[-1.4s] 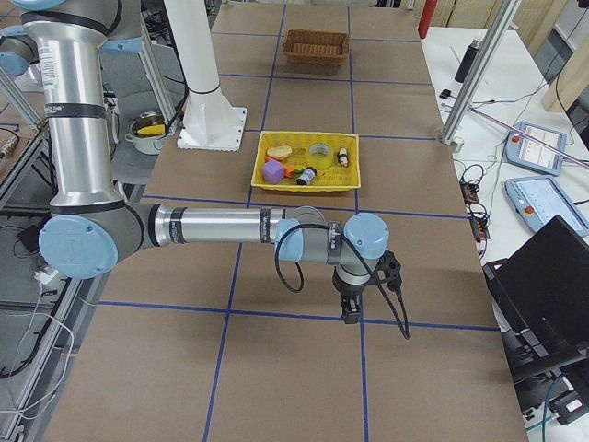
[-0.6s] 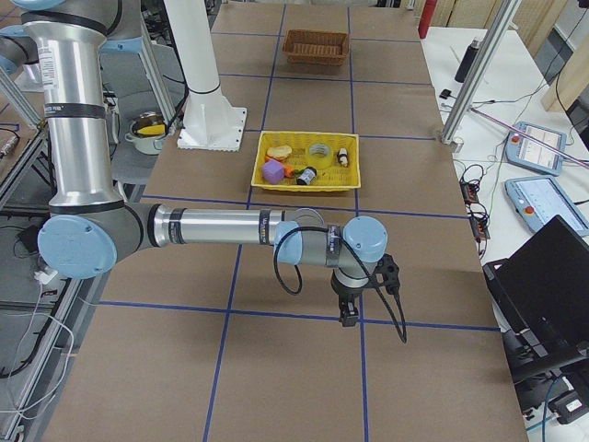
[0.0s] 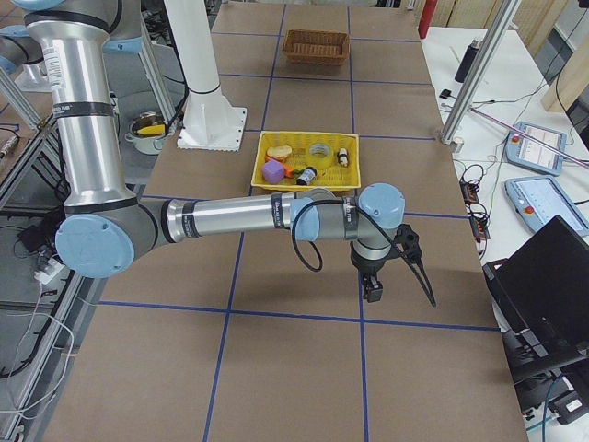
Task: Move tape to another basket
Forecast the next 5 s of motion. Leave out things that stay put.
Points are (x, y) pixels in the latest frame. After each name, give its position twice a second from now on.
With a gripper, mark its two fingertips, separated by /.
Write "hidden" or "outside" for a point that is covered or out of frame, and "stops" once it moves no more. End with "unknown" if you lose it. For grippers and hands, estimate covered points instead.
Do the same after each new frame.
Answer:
yellow tape roll: (319, 154) (319, 154) (319, 154) (319, 154) (319, 154) (319, 154) (322, 152) (329, 148) (337, 142) (347, 122) (358, 101)
robot's right gripper: (356, 266)/(366, 298) (362, 228)/(377, 256) (360, 183)/(376, 205) (344, 151)/(357, 169) (329, 142)/(338, 158) (320, 148)/(327, 163) (320, 156)/(327, 169) (323, 162)/(325, 166) (334, 147)/(336, 151) (345, 126)/(346, 130) (360, 109)/(361, 112)

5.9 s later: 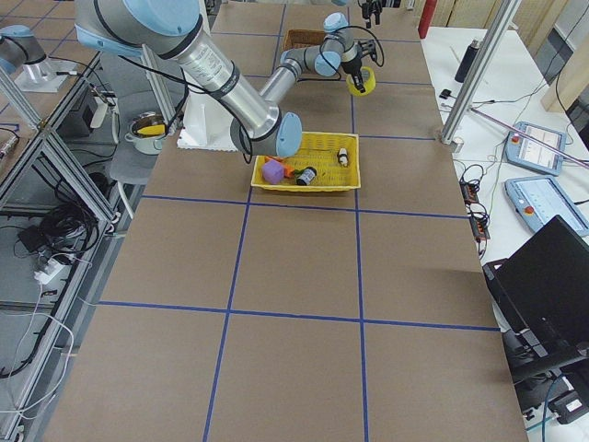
yellow tape roll: (361, 81) (356, 74) (354, 68) (354, 63) (354, 58) (354, 57) (358, 60) (360, 63) (360, 63) (362, 58) (359, 50)
robot's left gripper: (377, 25)/(369, 28) (376, 35)/(367, 35) (373, 44)/(363, 42) (369, 49)/(359, 46) (367, 51)/(356, 48) (364, 53)/(357, 50) (364, 53)/(357, 51) (364, 53)/(357, 51) (364, 53)/(357, 51) (364, 49)/(358, 47) (360, 32)/(357, 30)
robot's right gripper: (363, 89)/(363, 92) (358, 83)/(359, 86) (355, 74)/(356, 78) (354, 67)/(355, 71) (354, 63)/(355, 67) (353, 63)/(355, 67) (348, 60)/(352, 70) (342, 53)/(347, 71) (342, 54)/(349, 72) (365, 82)/(371, 100) (389, 120)/(395, 138)

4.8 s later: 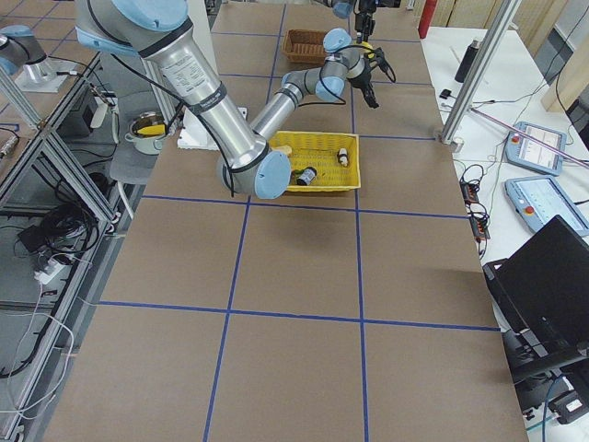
yellow tape roll: (364, 55) (353, 43) (342, 32) (332, 23) (328, 26) (325, 37) (323, 49) stops
robot's left gripper: (363, 41)/(359, 39) (353, 23)/(352, 20) (337, 15)/(337, 12) (326, 17)/(326, 14) (325, 20)/(325, 18) (327, 21)/(326, 19) (330, 20)/(327, 16) (343, 16)/(339, 14) (357, 7)/(351, 9) outside/(359, 3) outside
robot's right gripper: (380, 100)/(385, 118) (399, 144)/(408, 163) (410, 189)/(423, 211) (389, 255)/(407, 283) (372, 279)/(388, 311) (370, 282)/(386, 314) (369, 283)/(384, 315) (369, 283)/(384, 315) (369, 283)/(383, 316) (367, 286)/(381, 319) (364, 289)/(377, 322)

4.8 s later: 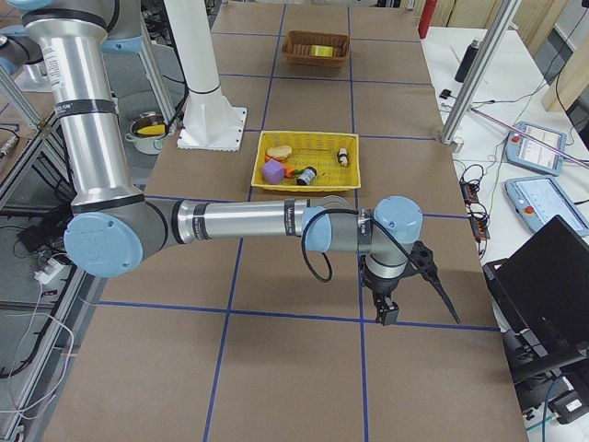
robot's right gripper: (365, 288)/(379, 320) (362, 290)/(375, 324) (359, 293)/(371, 326) (355, 296)/(367, 329) (349, 301)/(360, 335) (340, 308)/(349, 343) (336, 313)/(344, 349) (334, 314)/(342, 350) stops

